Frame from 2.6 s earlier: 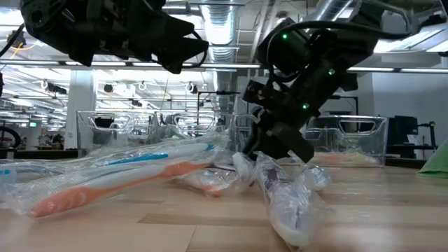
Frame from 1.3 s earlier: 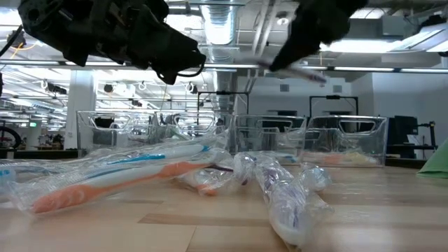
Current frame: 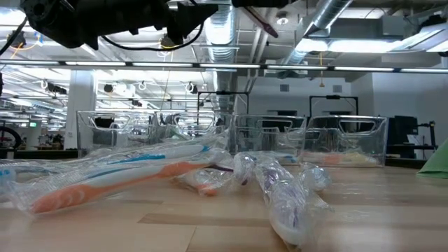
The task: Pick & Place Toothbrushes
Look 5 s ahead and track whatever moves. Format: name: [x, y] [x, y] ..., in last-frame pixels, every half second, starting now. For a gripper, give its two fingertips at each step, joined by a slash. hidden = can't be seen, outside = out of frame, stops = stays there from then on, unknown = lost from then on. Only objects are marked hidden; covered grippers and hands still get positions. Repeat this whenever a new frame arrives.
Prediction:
wrapped purple toothbrush: [253, 15] [230, 26] [231, 24] [231, 22] [232, 25] [207, 33] [154, 56] [139, 98] [140, 105] [140, 112] [141, 118]
robot's left gripper: [217, 4]/outside [216, 6]/outside [216, 7]/outside [215, 7]/outside [216, 3]/[216, 2] [208, 6]/[208, 5] [148, 50]/[148, 50] [144, 88]/[144, 88] [144, 106]/[147, 109] [143, 106]/[148, 110] [145, 108]/[150, 110]
robot's right gripper: [233, 3]/[233, 3] [218, 26]/[218, 26] [220, 20]/[220, 20] [219, 20]/[219, 20] [219, 24]/[221, 23] [254, 18]/[264, 5] outside [279, 20]/[290, 4] [276, 26]/[285, 10] stops

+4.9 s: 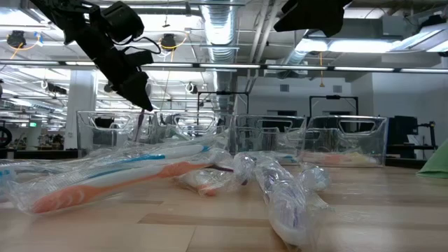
robot's left gripper: [145, 108]/[150, 110] [142, 108]/[148, 111] [137, 107]/[143, 107] [135, 111]/[143, 109] [134, 111]/[141, 110] [126, 116]/[130, 116] [124, 117]/[129, 117] [122, 117]/[128, 116] [120, 113]/[126, 113] [126, 84]/[125, 75] [122, 78]/[115, 65]
robot's right gripper: [276, 28]/[283, 12] [275, 29]/[282, 14] [272, 39]/[279, 24] [273, 38]/[279, 24] [276, 43]/[283, 29] [277, 45]/[283, 30] [277, 46]/[283, 31] [277, 46]/[284, 32] [279, 49]/[285, 35] [274, 75]/[266, 76] [322, 87]/[301, 100]

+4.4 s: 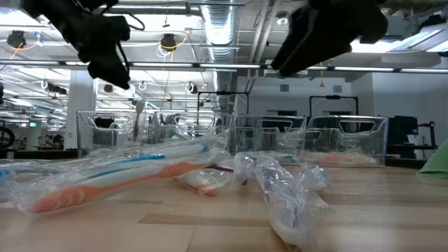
wrapped blue toothbrush: [311, 176] [311, 176] [313, 177] [315, 177] [327, 152] [321, 131] [286, 119] [261, 119] [268, 153] stops
wrapped purple toothbrush: [214, 167] [214, 167] [214, 167] [214, 167] [205, 166] [199, 165] stops
wrapped purple and white toothbrush: [286, 197] [286, 197] [286, 197] [286, 197] [230, 186] [196, 179] stops
robot's left gripper: [127, 88]/[128, 81] [123, 76]/[118, 63] [126, 84]/[120, 71] [131, 70]/[123, 53] [132, 74]/[124, 58] [120, 102]/[111, 90] [127, 91]/[118, 75] [119, 77]/[107, 55] [115, 71]/[99, 46] [113, 69]/[97, 43] [116, 51]/[99, 26]
robot's right gripper: [280, 73]/[272, 68] [302, 84]/[290, 99] [334, 134]/[294, 130] [347, 205]/[309, 195] [339, 176]/[336, 175] [331, 109]/[330, 109] [263, 64]/[264, 64] [256, 119]/[259, 119] [253, 106]/[264, 110] [266, 65]/[274, 75] [295, 40]/[290, 56]

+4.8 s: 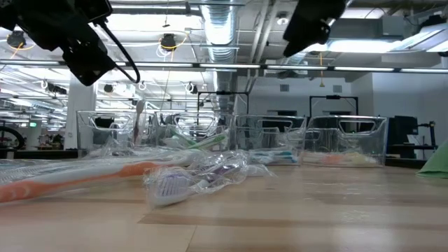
wrapped purple toothbrush: [199, 165] [199, 165] [199, 166] [201, 167] [203, 167] [203, 167] [202, 145] [200, 110] [191, 74] [177, 60] [166, 86]
wrapped purple and white toothbrush: [197, 179] [197, 179] [196, 180] [194, 181] [193, 181] [193, 181] [202, 181] [216, 182] [228, 182] [234, 181] [234, 181]
robot's left gripper: [113, 67]/[97, 42] [129, 47]/[109, 25] [143, 125]/[125, 120] [144, 147]/[127, 146] [150, 138]/[136, 139] [147, 153]/[136, 155] [142, 152]/[138, 152] [141, 140]/[141, 140] [160, 51]/[160, 51] [140, 48]/[140, 48] [141, 68]/[141, 68]
robot's right gripper: [284, 40]/[284, 56] [298, 62]/[290, 74] [301, 80]/[292, 88] [298, 78]/[290, 87] [298, 78]/[290, 87] [296, 76]/[287, 85] [296, 76]/[288, 85] [296, 76]/[288, 85] [298, 74]/[289, 84] [306, 70]/[293, 80] [308, 69]/[293, 79]

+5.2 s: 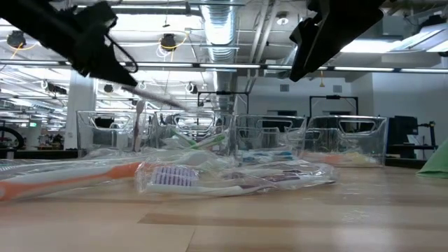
wrapped purple toothbrush: [137, 125] [137, 126] [123, 129] [120, 139] [119, 143] stops
wrapped purple toothbrush: [158, 99] [146, 104] [127, 111] [116, 129] [117, 140] stops
robot's left gripper: [137, 84]/[137, 84] [129, 91]/[129, 91] [109, 96]/[109, 96] [97, 113]/[97, 113] [98, 110]/[106, 112] [128, 72]/[130, 69] [35, 96]/[14, 81] outside outside outside outside
robot's right gripper: [308, 69]/[294, 79] [312, 74]/[296, 84] [315, 79]/[298, 88] [314, 79]/[298, 88] [313, 78]/[296, 87] [313, 79]/[296, 87] [310, 76]/[293, 85] [310, 76]/[293, 85] [310, 76]/[293, 85] [307, 73]/[290, 82] [305, 71]/[288, 81]

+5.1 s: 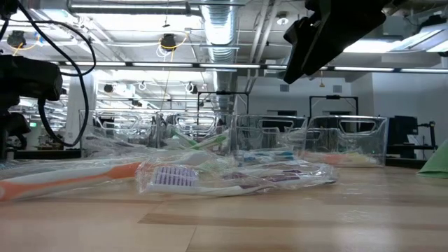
wrapped orange toothbrush: hidden hidden hidden hidden [74, 49] [101, 36] [129, 24] [157, 11] [164, 15] [170, 13] [168, 8]
robot's left gripper: outside outside [4, 167]/[4, 167] [25, 137]/[25, 137] [112, 10]/[112, 10] outside outside outside outside outside outside
robot's right gripper: [305, 71]/[288, 81] [305, 71]/[288, 81] [305, 71]/[288, 81] [304, 70]/[286, 80] [272, 37]/[256, 51] outside outside outside outside outside outside

